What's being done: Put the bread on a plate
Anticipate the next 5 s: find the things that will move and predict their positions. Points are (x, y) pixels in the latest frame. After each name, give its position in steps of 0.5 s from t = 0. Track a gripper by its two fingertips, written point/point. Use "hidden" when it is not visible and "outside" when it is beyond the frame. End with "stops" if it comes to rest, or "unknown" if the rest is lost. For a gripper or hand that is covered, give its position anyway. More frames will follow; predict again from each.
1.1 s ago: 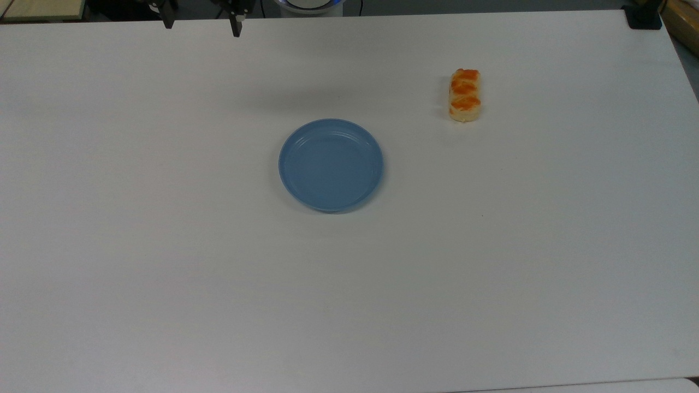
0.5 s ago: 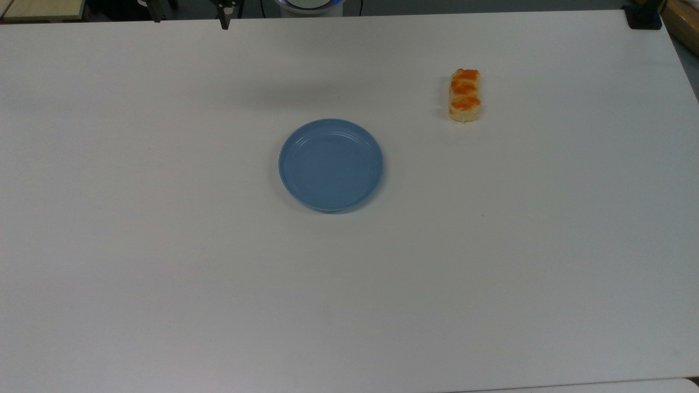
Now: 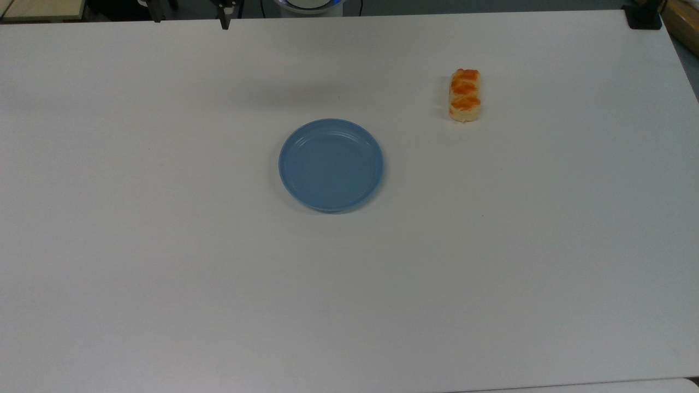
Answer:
golden bread roll: (465, 95) (465, 95) (465, 95) (465, 95) (465, 95) (465, 95) (467, 95) (466, 97) (428, 106) (342, 142) (330, 159)
black two-finger gripper: (157, 22)/(225, 28) (168, 22)/(235, 27) (202, 36)/(268, 36) (310, 44)/(373, 40) (404, 56)/(461, 53) (450, 77)/(501, 77) (450, 99)/(494, 99) (448, 103)/(480, 102) (414, 111)/(443, 112) (325, 144)/(356, 150) (312, 158)/(345, 165)

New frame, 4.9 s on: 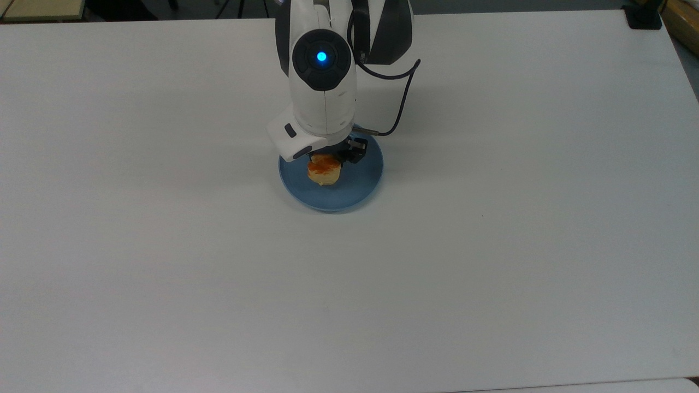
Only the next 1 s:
black two-finger gripper: (315, 158)/(344, 165) (300, 157)/(349, 168) (284, 97)/(343, 108)

